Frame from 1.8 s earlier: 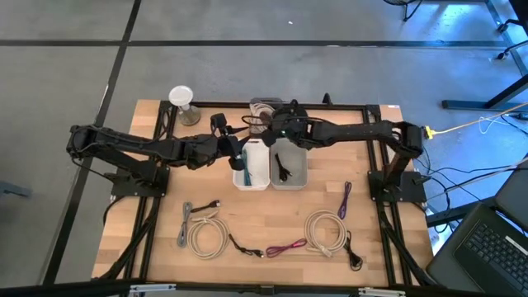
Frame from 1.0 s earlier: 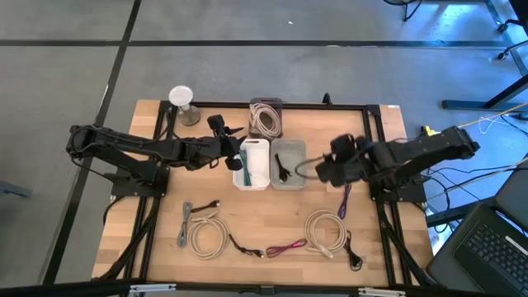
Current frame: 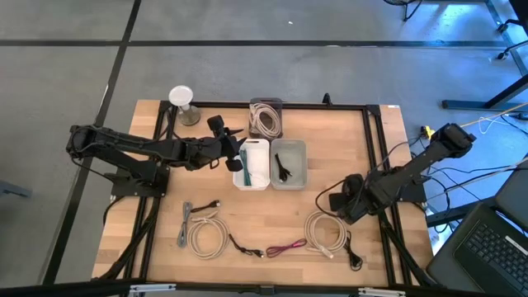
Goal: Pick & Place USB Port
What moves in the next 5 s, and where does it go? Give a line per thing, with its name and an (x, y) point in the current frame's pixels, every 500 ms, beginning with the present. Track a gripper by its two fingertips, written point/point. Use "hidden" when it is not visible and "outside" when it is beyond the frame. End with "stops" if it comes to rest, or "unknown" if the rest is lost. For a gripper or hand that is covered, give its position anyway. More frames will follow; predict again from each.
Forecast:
purple cable: hidden hidden (323, 169) (301, 179) (278, 174) (268, 170) (260, 167) (257, 162) (260, 151) hidden hidden
robot's left gripper: (244, 130)/(246, 137) (244, 130)/(247, 137) (248, 140)/(251, 148) (263, 162)/(263, 171) (266, 168)/(265, 177) (266, 166)/(264, 175) (265, 169)/(265, 169) (264, 158)/(264, 158) (263, 149)/(263, 149) (256, 159)/(256, 159) (256, 170)/(256, 170)
robot's right gripper: (342, 201)/(350, 200) (342, 196)/(345, 195) (328, 174)/(328, 174) (294, 178)/(294, 178) (272, 175)/(272, 175) (265, 173)/(265, 173) (260, 169)/(260, 169) (298, 155)/(305, 145) (325, 142)/(334, 134) (327, 142)/(336, 134) (329, 145)/(338, 137)

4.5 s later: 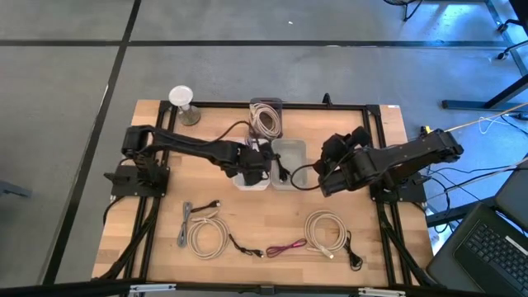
black cable: (205, 206) (205, 206) (205, 206) (205, 206) (205, 206) (205, 206) hidden hidden hidden hidden (223, 184)
robot's left gripper: (256, 159)/(256, 159) (256, 170)/(256, 170) (257, 171)/(255, 172) (258, 162)/(254, 164) (234, 157)/(234, 163) (207, 181)/(209, 186) (201, 191)/(203, 196) (205, 203)/(206, 208) (204, 207)/(204, 208) (201, 201)/(201, 201) (227, 182)/(227, 183)
robot's right gripper: (327, 142)/(336, 134) (329, 145)/(338, 137) (329, 145)/(338, 138) (329, 146)/(338, 138) (330, 149)/(339, 141) (331, 151)/(340, 143) (330, 151)/(339, 143) (329, 153)/(338, 145) stops

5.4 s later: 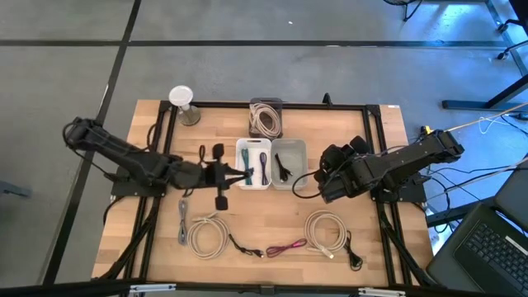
black cable: (240, 173) (266, 158) (270, 160) (275, 156) (280, 152) (288, 138) (297, 142) (295, 158) (290, 164) stops
robot's left gripper: (249, 174)/(249, 175) (272, 160)/(272, 161) (276, 162)/(276, 162) (276, 163)/(275, 163) (276, 159)/(276, 164) (275, 142)/(276, 153) (275, 141)/(276, 152) (274, 147)/(275, 158) (274, 146)/(275, 158) (273, 146)/(274, 157) (255, 168)/(254, 180)
robot's right gripper: (328, 154)/(336, 147) (293, 164)/(299, 155) (278, 171)/(283, 160) (270, 160)/(274, 150) (272, 153)/(274, 149) (285, 139)/(287, 136) (298, 134)/(300, 133) (290, 154)/(292, 153) (286, 161)/(289, 159) (284, 159)/(292, 153) (288, 188)/(293, 177)

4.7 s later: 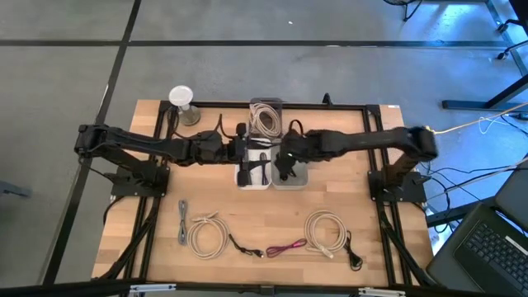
coiled white cable: (208, 237) (208, 237) (208, 237) (208, 237) (209, 235) (220, 226) (232, 215) (241, 202) (241, 193) stops
robot's left gripper: (269, 148)/(270, 160) (244, 188)/(241, 199) (226, 219)/(222, 230) (217, 216)/(214, 226) (213, 220)/(213, 221) (222, 199)/(222, 200) (239, 197)/(239, 198) (249, 178)/(249, 180) (249, 172)/(249, 173) stops
robot's right gripper: (284, 157)/(292, 150) (293, 222)/(295, 209) (298, 247)/(299, 234) (296, 244)/(298, 231) (296, 242)/(296, 229) (296, 242)/(296, 229) (296, 241)/(297, 227) (287, 236)/(288, 224) (263, 227)/(264, 213) (251, 226)/(250, 211) (242, 221)/(242, 207)

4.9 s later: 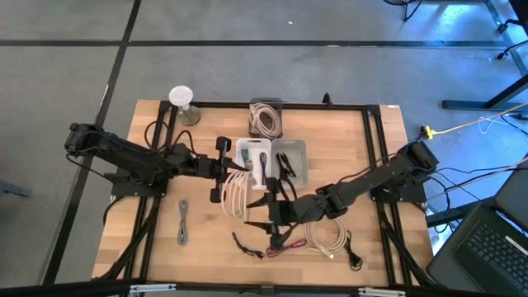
coiled white cable: (236, 195) (244, 192) (251, 177) (267, 148) (284, 119) (275, 118) (266, 117) stops
robot's left gripper: (249, 172)/(249, 172) (256, 172)/(256, 172) (257, 158)/(258, 167) (257, 151)/(259, 165) (258, 161)/(258, 175) (258, 169)/(256, 183) (257, 174)/(255, 187) (256, 176)/(255, 190) (256, 177)/(254, 191) (256, 177)/(254, 191) (254, 187)/(252, 201)
robot's right gripper: (244, 222)/(244, 207) (242, 217)/(242, 210) (254, 196)/(254, 195) (300, 158)/(301, 157) (289, 134)/(289, 133) (275, 118)/(276, 118) (268, 116)/(268, 116) (266, 124)/(266, 123) (265, 122)/(269, 117) (283, 128)/(287, 121) (294, 206)/(294, 196)

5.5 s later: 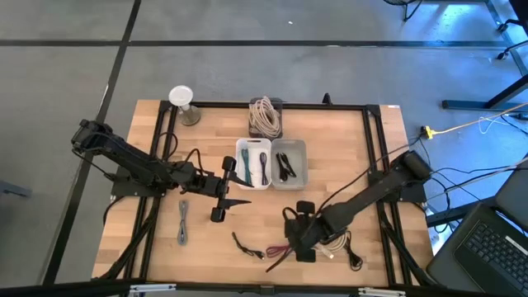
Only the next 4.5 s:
pink cable: (286, 247) (286, 248) (286, 249) (286, 247) (286, 239) (286, 231) (275, 218) (263, 200) (256, 193) (252, 194)
robot's left gripper: (254, 188)/(251, 202) (254, 188)/(251, 202) (254, 188)/(251, 202) (254, 188)/(251, 202) (254, 188)/(251, 202) (254, 188)/(251, 202) (254, 188)/(251, 201) (247, 185)/(245, 200) (262, 187)/(260, 202) (262, 193)/(262, 194)
robot's right gripper: (295, 239)/(295, 229) (295, 245)/(296, 235) (295, 252)/(296, 243) (295, 252)/(295, 243) (294, 247)/(294, 246) (298, 236)/(298, 235) (288, 216)/(288, 215) (268, 199)/(268, 198) (262, 192)/(262, 191) (264, 192)/(264, 191)

